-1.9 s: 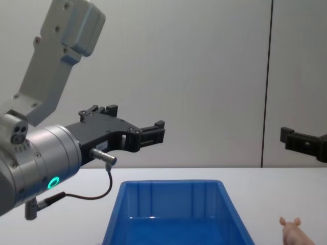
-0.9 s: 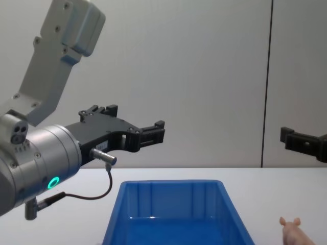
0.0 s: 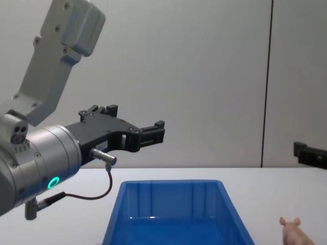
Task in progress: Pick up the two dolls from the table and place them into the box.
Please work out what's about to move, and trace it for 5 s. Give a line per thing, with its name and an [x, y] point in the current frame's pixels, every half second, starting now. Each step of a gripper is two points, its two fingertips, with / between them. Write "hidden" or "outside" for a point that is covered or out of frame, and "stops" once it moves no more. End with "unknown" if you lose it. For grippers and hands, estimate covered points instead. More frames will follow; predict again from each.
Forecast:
brown toy lion: hidden hidden hidden hidden hidden [326, 195] [307, 165] [246, 150] [197, 225] [196, 231] [196, 237]
right gripper: [299, 150]/[326, 144] [320, 175]/[326, 169] outside outside outside outside [302, 183]/[322, 180] [245, 167]/[264, 164] [188, 167]/[214, 162] [211, 173]/[246, 167] [235, 179]/[277, 172]

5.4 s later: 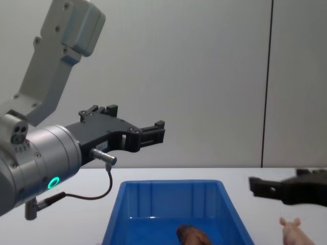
brown toy lion: [196, 242] [196, 242] [196, 242] [196, 242] [196, 242] [191, 243] [185, 243] [182, 243] stops
pink toy pig: [299, 240] [299, 240] [299, 240] [299, 240] [298, 229] [253, 226] [208, 223] [181, 221] stops
left gripper: [112, 111]/[160, 128] [112, 111]/[160, 128] [112, 111]/[160, 128] [112, 111]/[160, 128] [112, 111]/[160, 128] [112, 111]/[160, 128] [112, 111]/[160, 128] [111, 112]/[159, 128] [109, 113]/[156, 131] [107, 115]/[154, 133] [92, 127]/[140, 145]
right gripper: [254, 184]/[302, 176] [281, 217]/[326, 207] [285, 239]/[326, 237] outside [291, 244]/[319, 242] [250, 213]/[281, 209] [208, 181]/[243, 176] [194, 162]/[232, 156] [220, 163]/[263, 158] [246, 164]/[294, 159] [263, 164]/[314, 160]

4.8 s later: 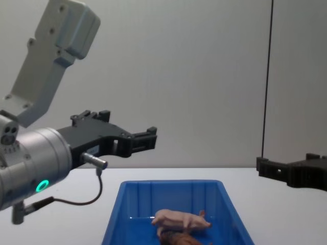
brown toy lion: [182, 243] [182, 243] [182, 243] [182, 243] [182, 243] [182, 243] [182, 243] [182, 243] [183, 243] [186, 243] [189, 243]
blue ball: hidden hidden hidden hidden hidden hidden hidden [60, 208] [82, 172] hidden hidden
left gripper: [105, 116]/[152, 134] [73, 144]/[122, 160] [44, 173]/[94, 188] [28, 207]/[80, 221] outside outside outside [46, 203]/[67, 209] [75, 164]/[97, 170] [113, 145]/[145, 155] [151, 126]/[194, 141]
right gripper: [262, 164]/[312, 160] [265, 165]/[316, 161] [268, 165]/[320, 161] stops

